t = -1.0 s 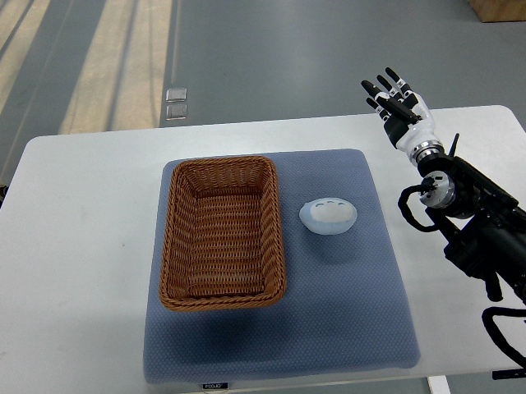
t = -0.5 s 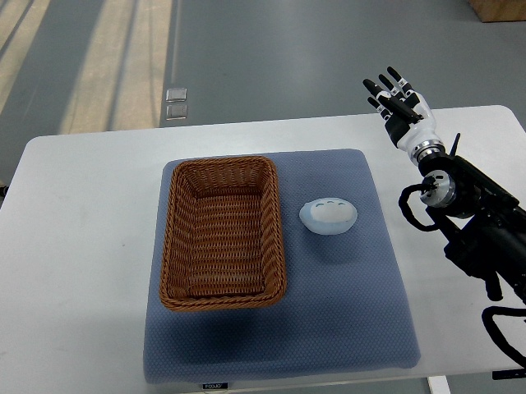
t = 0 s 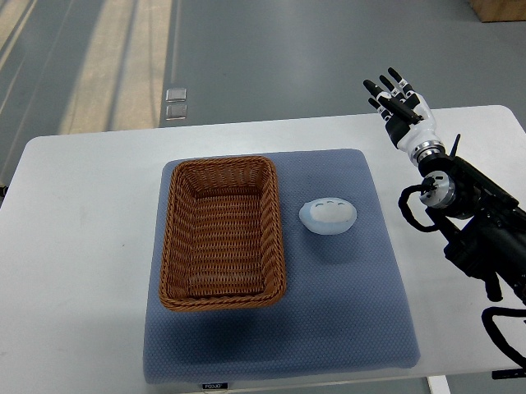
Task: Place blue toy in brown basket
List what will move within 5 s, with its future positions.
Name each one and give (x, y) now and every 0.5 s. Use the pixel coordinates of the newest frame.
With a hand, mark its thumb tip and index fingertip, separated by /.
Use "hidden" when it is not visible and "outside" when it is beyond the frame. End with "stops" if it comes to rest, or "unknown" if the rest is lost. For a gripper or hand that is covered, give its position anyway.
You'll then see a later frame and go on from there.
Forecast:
light blue plush toy: (328, 216) (328, 216) (328, 216) (328, 216) (328, 216) (328, 216) (328, 216) (331, 223) (338, 196) (291, 166) (238, 197)
black and white robot hand: (365, 82)/(390, 70) (367, 80)/(391, 66) (375, 86)/(394, 54) (364, 134)/(356, 82) (354, 194)/(314, 146) (348, 229)/(306, 190) (339, 239)/(300, 200) (332, 236)/(310, 208) (334, 205)/(317, 180) (290, 175)/(272, 147) (240, 206)/(218, 176)

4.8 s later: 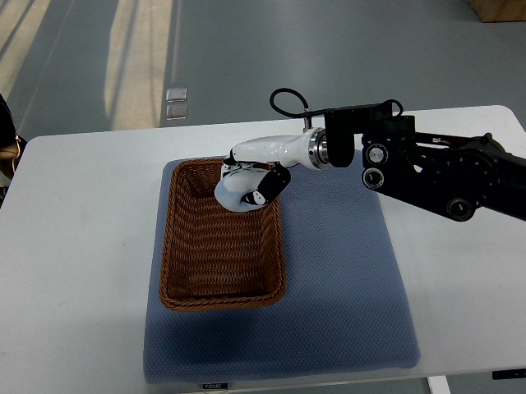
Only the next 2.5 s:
light blue plush toy: (242, 190) (228, 213) (214, 236) (207, 248) stops
black and white robot hand: (243, 199)/(223, 171) (234, 221)/(207, 189) (224, 243)/(192, 207) (242, 217)/(217, 182) (289, 142)/(284, 112) (336, 66)/(351, 42)

